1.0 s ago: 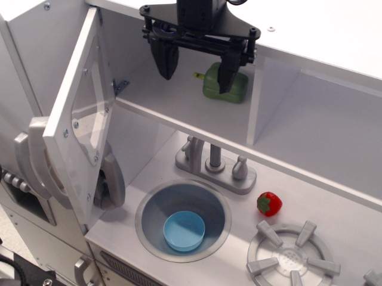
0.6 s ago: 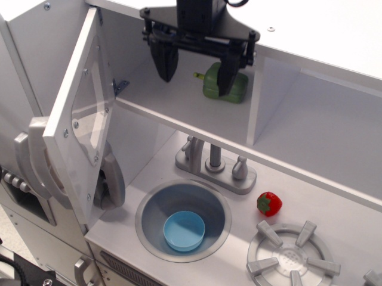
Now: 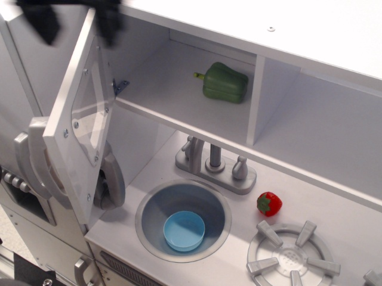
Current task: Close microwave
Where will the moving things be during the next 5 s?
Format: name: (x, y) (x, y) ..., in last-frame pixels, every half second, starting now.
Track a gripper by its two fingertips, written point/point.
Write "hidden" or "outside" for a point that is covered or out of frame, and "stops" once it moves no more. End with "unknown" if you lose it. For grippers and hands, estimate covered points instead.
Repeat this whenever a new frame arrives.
white microwave door: (84, 112) (84, 112) (84, 112) (127, 105) (160, 93) (160, 93) (160, 93) (169, 85) (175, 79) stops
black robot gripper: (49, 44)/(110, 46) (16, 76)/(75, 79) (48, 101)/(106, 101) (116, 96)/(173, 94) (177, 92)/(242, 88) (93, 129)/(152, 133) (100, 126)/(152, 130) (119, 121)/(167, 124) (130, 110)/(177, 111) (96, 136)/(144, 141) (64, 160)/(111, 169)

